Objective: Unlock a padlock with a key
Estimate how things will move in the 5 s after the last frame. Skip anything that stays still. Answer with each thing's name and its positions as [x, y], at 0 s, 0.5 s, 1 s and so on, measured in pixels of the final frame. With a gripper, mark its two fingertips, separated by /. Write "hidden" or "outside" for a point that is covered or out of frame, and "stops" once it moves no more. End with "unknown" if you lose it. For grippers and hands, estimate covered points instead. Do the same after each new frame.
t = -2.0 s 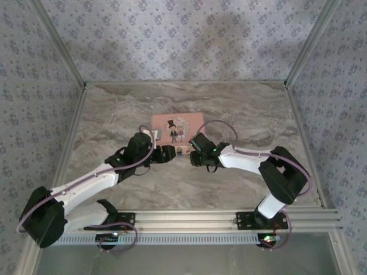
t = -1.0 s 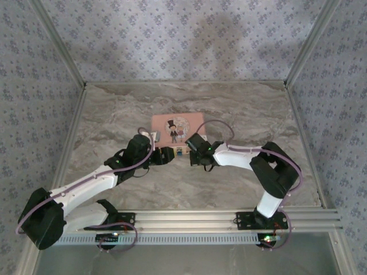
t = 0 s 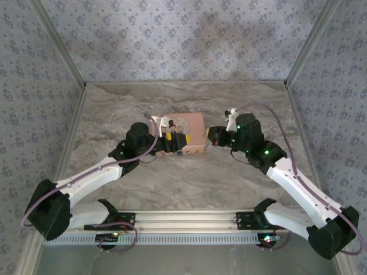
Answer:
small silver keys on a ring: [206, 136] [205, 131] [204, 127] [204, 126] [204, 126] [205, 127] [206, 129] [206, 134] [205, 138] [203, 140] [202, 137]
robot's left gripper: [180, 135]/[189, 136] [201, 121]/[203, 125] [205, 125]/[206, 128] [204, 128]/[206, 130] [201, 124]/[205, 128] [204, 125]/[205, 127] [205, 126]/[205, 126] [204, 130]/[204, 130] [203, 136]/[203, 136] [202, 139]/[202, 139] [196, 134]/[197, 135]
robot's right gripper: [207, 131]/[207, 131] [204, 125]/[204, 125] [204, 123]/[205, 123] [205, 122]/[205, 122] [205, 125]/[205, 125] [205, 125]/[206, 125] [206, 124]/[207, 124] [210, 124]/[213, 126] [204, 132]/[206, 132] [202, 137]/[202, 137] [204, 133]/[204, 133]

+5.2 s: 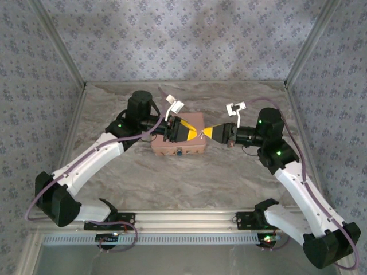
small silver keys on a ring: [201, 135] [201, 132] [201, 131] [201, 142] [199, 142] [198, 142] [202, 133] [202, 129] [201, 124] [201, 120] [198, 121]
robot's left gripper: [196, 131]/[197, 133] [198, 131]/[198, 133] [198, 132]/[198, 132] [197, 139]/[197, 139] [197, 140]/[197, 140] [196, 140]/[196, 140] [190, 124]/[194, 125] [192, 116]/[195, 110] [198, 119]/[200, 114] [199, 117]/[200, 115] [198, 115]/[198, 115]
robot's right gripper: [205, 131]/[205, 131] [204, 129]/[204, 129] [204, 131]/[207, 130] [202, 135]/[206, 132] [200, 138]/[202, 136] [200, 138]/[200, 138] [204, 132]/[204, 132] [202, 125]/[203, 124] [198, 122]/[198, 121] [198, 120]/[198, 120] [196, 126]/[204, 118]

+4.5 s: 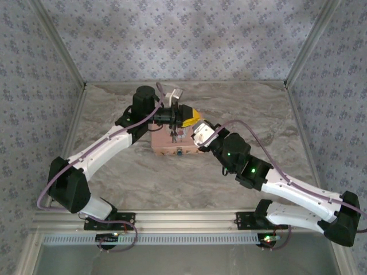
small silver keys on a ring: [201, 120] [198, 121] [195, 122] [197, 120] [195, 116] [194, 119] [192, 119] [199, 118] [214, 111] hidden hidden
robot's left gripper: [199, 117]/[200, 115] [198, 115]/[198, 115] [189, 110]/[189, 110] [194, 110]/[194, 110] [195, 106]/[195, 106] [195, 108]/[195, 108] [194, 108]/[194, 108] [188, 110]/[193, 110] [171, 149]/[183, 147] [164, 154]/[180, 151] [159, 144]/[174, 141]
robot's right gripper: [198, 120]/[198, 120] [196, 126]/[203, 118] [211, 117]/[220, 114] [200, 112]/[201, 112] [198, 113]/[198, 113] [196, 114]/[196, 114] [196, 114]/[196, 114] [203, 112]/[203, 112] [216, 111]/[216, 111] [204, 103]/[204, 103] [194, 103]/[194, 103]

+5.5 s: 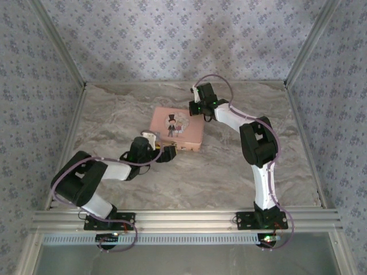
small blue padlock: [173, 147] [179, 146] [181, 146] [181, 145] [178, 144] [171, 144] [169, 143] hidden hidden [178, 144] [178, 143]
robot's left gripper: [161, 147]/[175, 147] [171, 145]/[184, 148] [179, 146]/[190, 150] [184, 147]/[192, 151] [177, 144]/[189, 146] [170, 143]/[181, 145] [168, 143]/[178, 144] [165, 140]/[175, 141] [169, 139]/[177, 141] [177, 143]/[184, 144] [178, 143]/[185, 145]
robot's right gripper: [191, 106]/[191, 106] [194, 104]/[194, 103] [194, 103]/[194, 103] [193, 104]/[193, 104] [193, 104]/[193, 104] [190, 106]/[190, 106] [199, 110]/[199, 110] [211, 120]/[212, 120] [217, 128]/[217, 128] [214, 126]/[215, 126] [213, 125]/[213, 125]

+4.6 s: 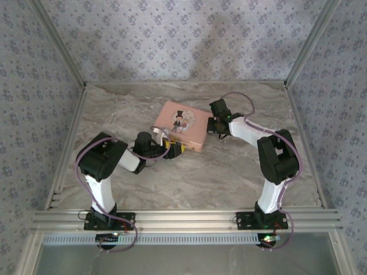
pink tin box: [182, 127] [182, 126] [181, 125] [181, 125] [182, 125] [184, 122] [188, 116] [188, 113] [188, 111] stops
small silver keys on a ring: hidden hidden hidden hidden hidden hidden [222, 116] [217, 125] [200, 136] [193, 136] [192, 134]
robot's left gripper: [177, 144]/[184, 145] [178, 143]/[185, 144] [177, 144]/[183, 146] [180, 142]/[184, 143] [181, 143]/[181, 143] [182, 140]/[183, 140] [189, 132]/[190, 132] [190, 129]/[191, 128] [191, 127]/[192, 126] stops
robot's right gripper: [214, 126]/[214, 126] [213, 125]/[213, 125] [212, 124]/[212, 124] [212, 124]/[212, 124] [212, 123]/[212, 123] [225, 118]/[225, 118] [224, 116]/[224, 116] [220, 125]/[220, 125] [201, 135]/[201, 135] [196, 136]/[196, 136] [195, 133]/[195, 134]

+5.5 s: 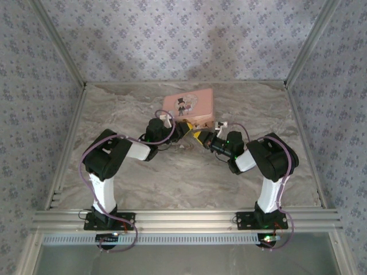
pink tin box: [188, 109] [189, 109] [189, 109] [189, 109] [189, 109] [188, 108] [188, 107] [187, 107] [184, 106] [187, 112] [193, 119]
small silver keys on a ring: [192, 133] [192, 132] [192, 132] [193, 132] [192, 131] [192, 128] [192, 127] [191, 126] [187, 124] [191, 130] [197, 140]
robot's right gripper: [195, 134]/[195, 134] [195, 133]/[195, 134] [195, 132]/[195, 132] [195, 132]/[195, 132] [195, 132]/[195, 132] [195, 129]/[195, 129] [195, 128]/[195, 128] [194, 127]/[194, 128] [190, 125]/[190, 125] [191, 130]/[192, 133] [201, 144]/[205, 146]

